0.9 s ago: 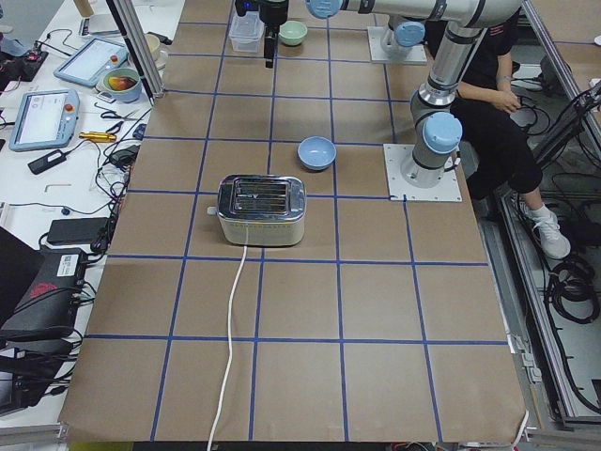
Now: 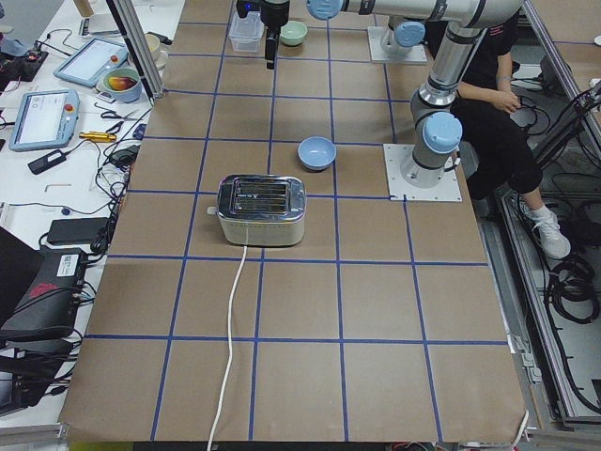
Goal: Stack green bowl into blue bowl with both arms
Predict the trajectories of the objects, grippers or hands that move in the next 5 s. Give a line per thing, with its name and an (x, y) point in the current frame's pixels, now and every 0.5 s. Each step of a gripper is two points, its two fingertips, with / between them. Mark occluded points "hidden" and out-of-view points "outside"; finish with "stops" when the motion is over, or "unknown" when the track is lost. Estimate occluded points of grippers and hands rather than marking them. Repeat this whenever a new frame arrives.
blue bowl: (316, 153) (316, 153) (316, 153) (316, 153) (310, 142) (300, 122) (289, 101) (266, 83) (261, 86) (259, 93) (259, 93)
right gripper: (270, 70)/(270, 64) (282, 76)/(282, 70) (297, 104)/(297, 98) (313, 135)/(313, 129) (314, 136)/(313, 131) (302, 113)/(301, 109) (290, 90)/(290, 87) (266, 73)/(266, 70) (262, 76)/(262, 73) (259, 81)/(259, 78) (249, 74)/(248, 69)

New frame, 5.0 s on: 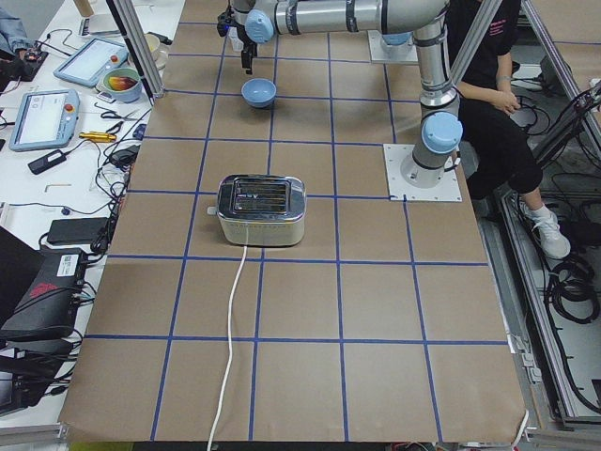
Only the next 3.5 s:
right gripper: (249, 74)/(248, 69) (257, 74)/(256, 68) (265, 73)/(265, 67) (272, 72)/(272, 67) stops
left gripper: outside outside outside (260, 70)/(260, 66) (255, 62)/(256, 57) (250, 53)/(251, 47) outside outside

